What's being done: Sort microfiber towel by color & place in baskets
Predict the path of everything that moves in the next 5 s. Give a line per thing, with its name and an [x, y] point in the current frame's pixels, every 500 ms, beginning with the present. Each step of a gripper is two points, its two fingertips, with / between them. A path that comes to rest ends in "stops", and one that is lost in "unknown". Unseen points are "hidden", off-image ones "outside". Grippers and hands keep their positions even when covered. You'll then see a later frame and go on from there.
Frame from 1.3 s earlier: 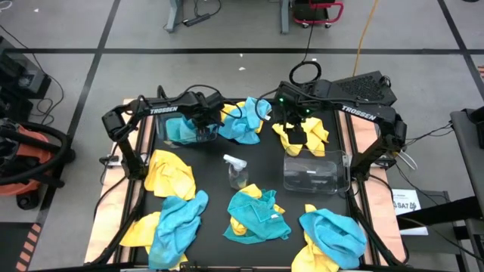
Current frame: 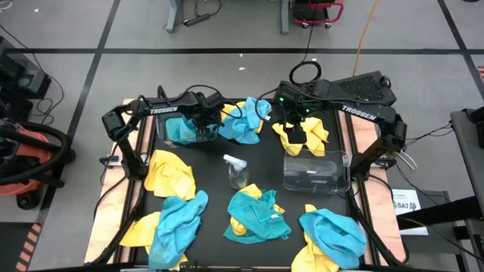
yellow microfiber towel: [302, 134] [302, 134] [302, 134] [302, 134] [302, 134] [302, 134] [302, 134] [301, 134] [300, 136] [306, 140] [312, 144]
robot's left gripper: [204, 122]/[205, 131] [204, 121]/[205, 131] [210, 118]/[211, 127] [215, 120]/[217, 130] [220, 118]/[221, 128] [212, 127]/[209, 138] [207, 142]/[204, 152] [207, 150]/[203, 161] stops
robot's right gripper: [285, 132]/[283, 119] [288, 122]/[288, 109] [294, 106]/[297, 94] [293, 111]/[295, 100] [295, 111]/[299, 101] [298, 126]/[301, 116] [297, 131]/[301, 122] [295, 139]/[298, 132] [296, 134]/[297, 134] [293, 120]/[293, 120] [309, 125]/[309, 125]

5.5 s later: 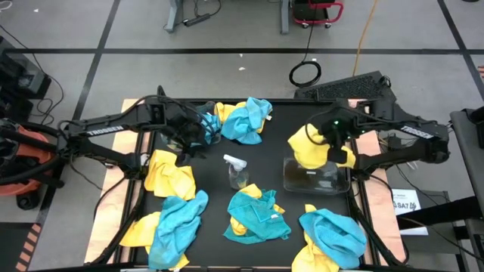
yellow microfiber towel: [318, 147] [315, 158] [313, 168] [312, 172] stops
robot's left gripper: [209, 147]/[206, 158] [207, 149]/[204, 161] [207, 150]/[204, 161] [206, 152]/[203, 163] [200, 164]/[196, 175] [198, 174]/[194, 185] [198, 188]/[195, 199] [202, 202]/[197, 213] [199, 216]/[195, 227] [189, 225]/[186, 237] [184, 228]/[182, 240]
robot's right gripper: [322, 142]/[322, 142] [318, 162]/[318, 162] [303, 168]/[303, 168] [304, 171]/[304, 169] [303, 172]/[303, 161] [301, 169]/[301, 154] [298, 166]/[298, 151] [295, 169]/[294, 154] [294, 172]/[291, 157] [295, 172]/[292, 157] [299, 174]/[296, 159]

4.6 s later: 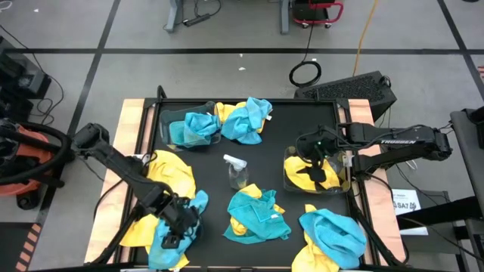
blue microfiber towel: [175, 230] [176, 231] [176, 231] [182, 229] [191, 225] [195, 223] [195, 223] [194, 228] [194, 230] [201, 196] [203, 163]
yellow microfiber towel: [154, 239] [155, 239] [156, 239] [164, 237] [175, 234] [179, 235] stops
folded blue microfiber towel: [176, 220] [177, 220] [177, 221] [182, 220] [191, 218] [194, 218] [194, 219] [194, 222] [195, 224] [195, 227] [195, 228]
robot's left gripper: [186, 228]/[183, 240] [184, 231]/[182, 244] [184, 236]/[184, 237] [188, 226]/[188, 227] [187, 223]/[187, 227] [189, 225]/[189, 227] [191, 221]/[191, 222] [193, 208]/[200, 227] [197, 214]/[197, 218] [189, 188]/[189, 189] [192, 128]/[192, 128]

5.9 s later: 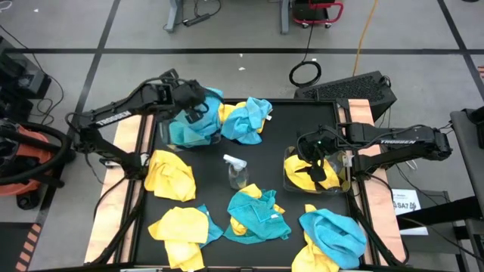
blue microfiber towel: [198, 115] [195, 122] stops
robot's left gripper: [190, 89]/[190, 90] [194, 105]/[194, 105] [196, 123]/[196, 123] [191, 131]/[192, 131] [190, 128]/[193, 132] [187, 117]/[193, 125] [191, 126]/[195, 135] [193, 161]/[193, 172] [191, 197]/[190, 208] [184, 213]/[183, 225] [181, 211]/[181, 223]

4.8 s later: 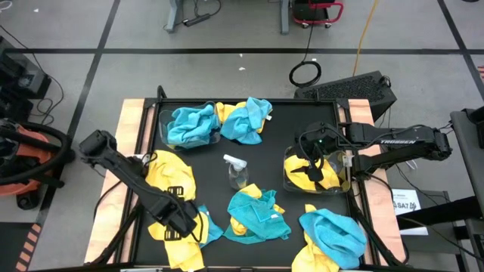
yellow microfiber towel: [180, 237] [180, 237] [180, 238] [191, 228] [207, 217] [234, 205] [245, 207] [255, 208] [258, 208] [265, 192] [279, 178]
robot's left gripper: [180, 210]/[180, 222] [181, 215]/[181, 221] [180, 218]/[180, 218] [189, 207]/[189, 207] [203, 198]/[203, 198] [228, 194]/[228, 194] [244, 194]/[244, 194] [263, 200]/[263, 200] [265, 201]/[265, 201] [256, 204]/[256, 204] [272, 183]/[269, 195]
robot's right gripper: [291, 172]/[286, 156] [291, 172]/[286, 156] [290, 171]/[285, 156] [289, 177]/[283, 161] [289, 191]/[279, 175] [274, 208]/[263, 191] [258, 208]/[248, 190] [253, 212]/[242, 194] [247, 202]/[247, 201] [263, 181]/[263, 181] [278, 175]/[278, 175]

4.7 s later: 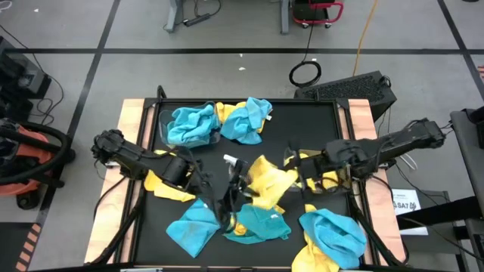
yellow microfiber towel: [270, 182] [284, 175] [301, 172] [306, 172] stops
robot's left gripper: [260, 195]/[258, 200] [274, 179]/[271, 192] [270, 184]/[265, 198] [265, 188]/[260, 203] [261, 188]/[257, 203] [257, 187]/[253, 202] [250, 187]/[246, 201] stops
robot's right gripper: [271, 176]/[271, 176] [283, 175]/[283, 175] [305, 160]/[305, 160] [321, 143]/[321, 143] [329, 158]/[329, 158] [310, 170]/[310, 170] [303, 172]/[303, 172] [300, 174]/[300, 174] [297, 177]/[297, 176] [296, 177]/[294, 169] [294, 171]/[292, 160]

